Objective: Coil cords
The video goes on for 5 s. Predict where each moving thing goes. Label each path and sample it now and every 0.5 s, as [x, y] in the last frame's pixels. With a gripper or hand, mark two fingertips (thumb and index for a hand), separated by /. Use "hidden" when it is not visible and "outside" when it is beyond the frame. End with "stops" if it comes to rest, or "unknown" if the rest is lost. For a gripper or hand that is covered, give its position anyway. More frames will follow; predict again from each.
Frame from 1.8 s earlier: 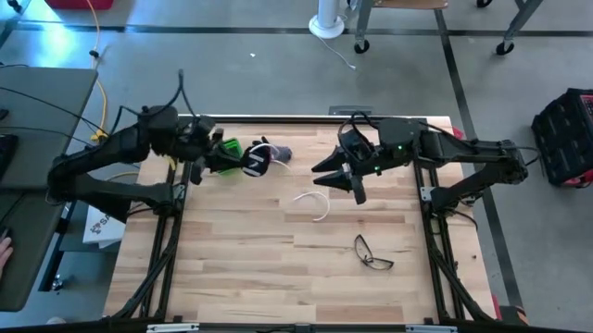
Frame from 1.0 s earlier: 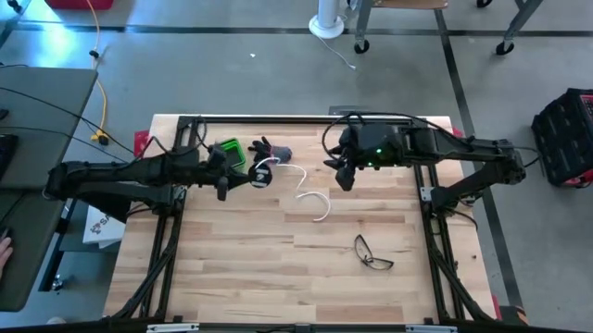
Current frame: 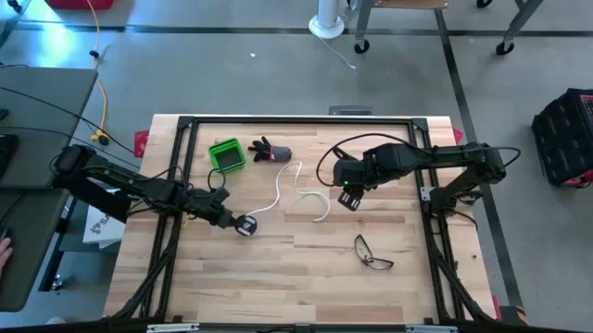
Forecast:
robot's left gripper: [239, 225]/[239, 225] [237, 224]/[241, 226] [231, 225]/[237, 227] [228, 231]/[235, 231] [230, 233]/[236, 233] [231, 234]/[237, 233] [230, 237]/[237, 236] [231, 240]/[237, 239] [239, 239]/[245, 236] [244, 227]/[248, 224] [243, 228]/[247, 225]

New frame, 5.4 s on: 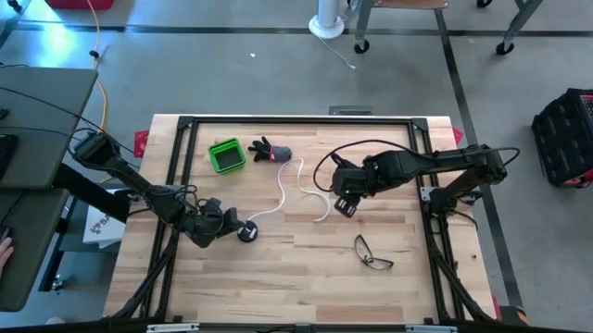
black round spool: [247, 231] [247, 231] [250, 229] [249, 204] [246, 175] [240, 156] [241, 142] [235, 130] [243, 130] [244, 138] [246, 140]
white cord: [293, 189] [293, 189] [294, 189] [296, 182] [295, 178] [293, 174] [293, 172] [289, 169] [290, 169] [293, 171] [293, 174]
robot's left gripper: [238, 227]/[243, 225] [240, 228]/[245, 225] [247, 223]/[247, 223] [247, 202]/[247, 202] [241, 169]/[241, 169] [234, 148]/[234, 148] [238, 142]/[238, 142] [229, 130]/[229, 130] [236, 128]/[236, 128] [236, 136]/[236, 136] [221, 125]/[221, 125]
robot's right gripper: [344, 194]/[350, 185] [343, 194]/[350, 185] [343, 194]/[350, 185] [332, 197]/[337, 188] [315, 188]/[319, 179] [302, 186]/[305, 177] [288, 179]/[291, 170] [283, 168]/[285, 158] [282, 168]/[284, 158] [291, 165]/[293, 155] [287, 153]/[287, 143]

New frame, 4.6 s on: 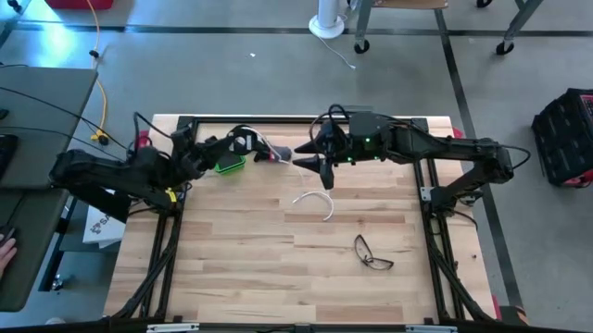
black round spool: [244, 140] [247, 140] [253, 144] [261, 144] [263, 130] [264, 112] [270, 114] [267, 117] [257, 107] stops
white cord: [294, 171] [293, 175] [291, 177] [295, 179] [296, 175] [292, 169] [292, 169] [290, 170] [284, 164] stops
human hand: [0, 246]/[3, 235] [0, 246]/[3, 235] [0, 246]/[4, 235] [0, 247]/[4, 235] [0, 252]/[7, 243] [0, 258]/[10, 252] [0, 255]/[8, 248] [0, 253]/[9, 246] [0, 251]/[9, 243] [0, 250]/[6, 242] [0, 249]/[4, 240]
robot's left gripper: [233, 137]/[233, 137] [222, 125]/[222, 125] [243, 136]/[243, 136] [256, 143]/[256, 143] [261, 130]/[261, 130] [251, 103]/[251, 103] [260, 101]/[260, 101] [260, 113]/[260, 113] [246, 100]/[246, 100] [248, 103]/[248, 103] [249, 104]/[249, 104]
robot's right gripper: [292, 163]/[294, 153] [286, 150]/[287, 140] [289, 124]/[289, 123] [289, 142]/[289, 142] [278, 144]/[278, 144] [279, 133]/[279, 133] [275, 133]/[275, 133] [277, 134]/[277, 134] [279, 166]/[281, 157] [268, 165]/[272, 155] [268, 163]/[272, 153]

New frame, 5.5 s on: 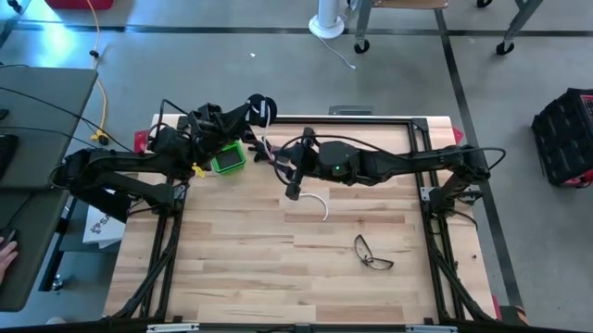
black round spool: [261, 110] [261, 115] [271, 127] [268, 118] [264, 109] [265, 115] [259, 109] [259, 109] [259, 109] [263, 117] [271, 138]
robot's left gripper: [251, 105]/[251, 105] [253, 111]/[253, 111] [262, 120]/[262, 120] [257, 111]/[257, 111] [254, 105]/[254, 104] [255, 109]/[255, 109] [249, 104]/[249, 104] [249, 104]/[249, 104] [249, 104]/[249, 104] [256, 107]/[256, 107] [269, 131]/[269, 131]
robot's right gripper: [269, 162]/[272, 153] [268, 156]/[268, 156] [263, 163]/[263, 163] [261, 174]/[261, 173] [260, 177]/[264, 165] [266, 166]/[272, 151] [269, 161]/[273, 151] [270, 155]/[274, 148] [271, 155]/[273, 151] [266, 158]/[266, 158] [262, 157]/[262, 157]

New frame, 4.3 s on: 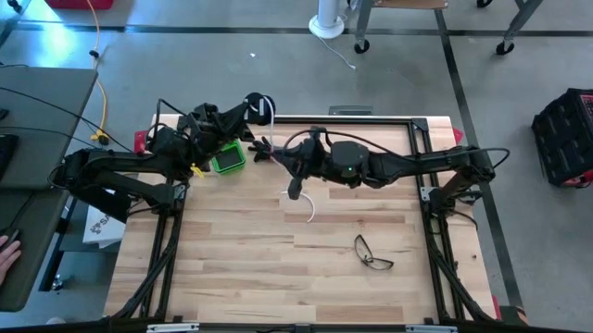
black round spool: [259, 109] [268, 130] [276, 151] [264, 160] [256, 173] [250, 179] [246, 170] [247, 162] [247, 155] [250, 154] [260, 152]
white cord: [283, 164] [283, 169] [284, 175] [280, 178] [277, 182] [275, 186] [276, 189] [277, 185] stops
robot's left gripper: [249, 104]/[249, 104] [268, 127]/[268, 127] [273, 143]/[273, 143] [262, 158]/[262, 158] [249, 160]/[249, 160] [248, 170]/[248, 170] [243, 160]/[243, 160] [243, 147]/[243, 147] [242, 145]/[242, 145] [243, 144]/[243, 144] [258, 135]/[258, 135]
robot's right gripper: [271, 153]/[271, 153] [265, 156]/[265, 156] [257, 157]/[257, 157] [258, 146]/[258, 146] [260, 143]/[260, 143] [262, 144]/[262, 144] [284, 140]/[284, 139] [274, 183]/[278, 171] [271, 183]/[274, 175] [270, 179]/[270, 177] [261, 185]/[261, 185]

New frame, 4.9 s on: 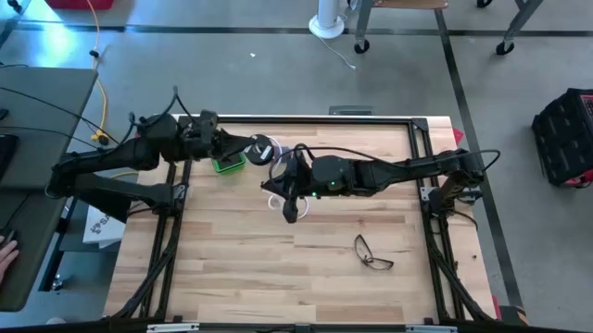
black round spool: [259, 150] [262, 161] [264, 173] [263, 181] [256, 184] [249, 187] [242, 169] [240, 142] [238, 129] [235, 116] [234, 105]
white cord: [280, 181] [278, 182] [276, 183] [273, 184] [270, 184] [268, 183] [268, 179] [270, 177] [272, 172] [274, 166] [270, 152]
human hand: [0, 247]/[3, 237] [0, 247]/[3, 237] [0, 247]/[3, 237] [0, 248]/[4, 238] [0, 250]/[5, 241] [0, 253]/[7, 243] [0, 253]/[5, 243] [0, 261]/[8, 255] outside outside outside
robot's left gripper: [254, 140]/[254, 140] [268, 138]/[268, 138] [266, 152]/[266, 152] [262, 173]/[262, 173] [247, 174]/[247, 174] [247, 180]/[247, 180] [239, 160]/[239, 160] [235, 134]/[235, 134] [237, 121]/[237, 121] [229, 114]/[229, 114] [227, 103]/[227, 103]
robot's right gripper: [261, 185]/[261, 185] [255, 178]/[256, 177] [252, 166]/[252, 166] [252, 163]/[252, 163] [255, 160]/[255, 160] [258, 151]/[258, 151] [259, 149]/[259, 149] [259, 147]/[259, 147] [256, 144]/[256, 144] [276, 136]/[277, 133] [276, 137]/[283, 124]

